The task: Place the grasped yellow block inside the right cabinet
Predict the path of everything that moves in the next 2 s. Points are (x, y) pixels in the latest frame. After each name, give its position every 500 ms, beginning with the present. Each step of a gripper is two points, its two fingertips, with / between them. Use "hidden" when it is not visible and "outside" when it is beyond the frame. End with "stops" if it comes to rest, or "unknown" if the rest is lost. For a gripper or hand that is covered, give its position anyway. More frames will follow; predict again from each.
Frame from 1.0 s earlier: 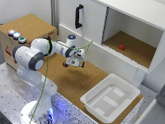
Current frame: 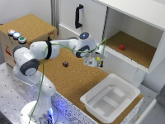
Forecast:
yellow block: (98, 59) (109, 55) (117, 52) (125, 53) (130, 55)
gripper: (100, 58)/(97, 58) (111, 53)/(108, 53) (119, 50)/(116, 50) (128, 51)/(125, 50) (133, 53)/(129, 52)

